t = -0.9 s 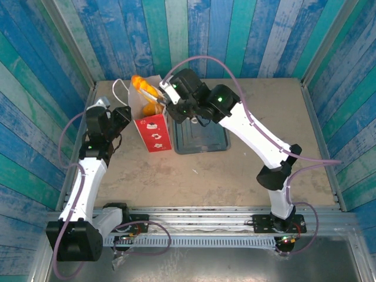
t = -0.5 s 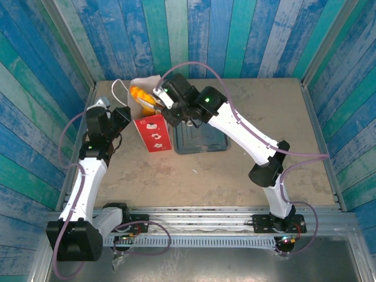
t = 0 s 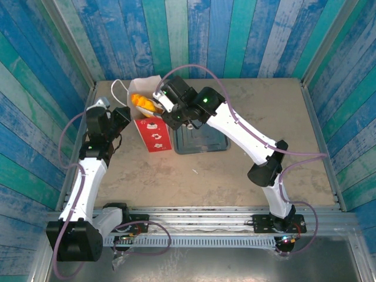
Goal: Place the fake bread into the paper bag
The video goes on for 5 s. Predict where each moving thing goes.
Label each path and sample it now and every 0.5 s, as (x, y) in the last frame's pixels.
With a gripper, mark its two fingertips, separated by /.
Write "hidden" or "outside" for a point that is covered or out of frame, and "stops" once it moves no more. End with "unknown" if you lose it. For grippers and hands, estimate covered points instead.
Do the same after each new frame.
orange fake bread: (143, 103) (149, 105) (153, 107) stops
metal tongs: (163, 113) (164, 110) (169, 108) (193, 109) (214, 113) (222, 133) (220, 139) (217, 146) (218, 148) stops
robot's left gripper: (127, 110)/(128, 108) (127, 110)/(128, 108) (127, 111)/(132, 106) (117, 111)/(131, 102) (98, 126)/(115, 115) (97, 144)/(111, 130) (97, 144)/(111, 130) (97, 144)/(111, 130) (98, 144)/(112, 130) (96, 142)/(110, 128) (89, 137)/(105, 123)
robot's right gripper: (165, 121)/(171, 114) (164, 120)/(173, 111) (166, 114)/(175, 104) (190, 107)/(201, 98) (213, 120)/(225, 113) (219, 137)/(230, 133) (211, 140)/(222, 137) (213, 151)/(225, 147) (215, 154)/(232, 149) (221, 144)/(241, 140) (251, 127)/(275, 126)

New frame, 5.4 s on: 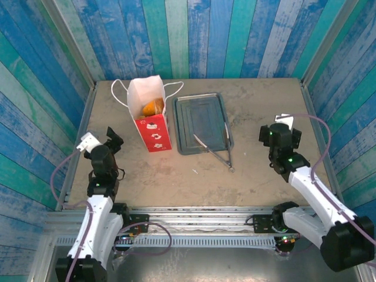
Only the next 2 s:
robot's left gripper: (93, 142)/(109, 128) (98, 140)/(115, 129) (104, 136)/(123, 128) (112, 134)/(131, 129) (117, 126)/(136, 124)
robot's right gripper: (268, 126)/(292, 130) (264, 129)/(286, 131) (259, 125)/(280, 126) stops

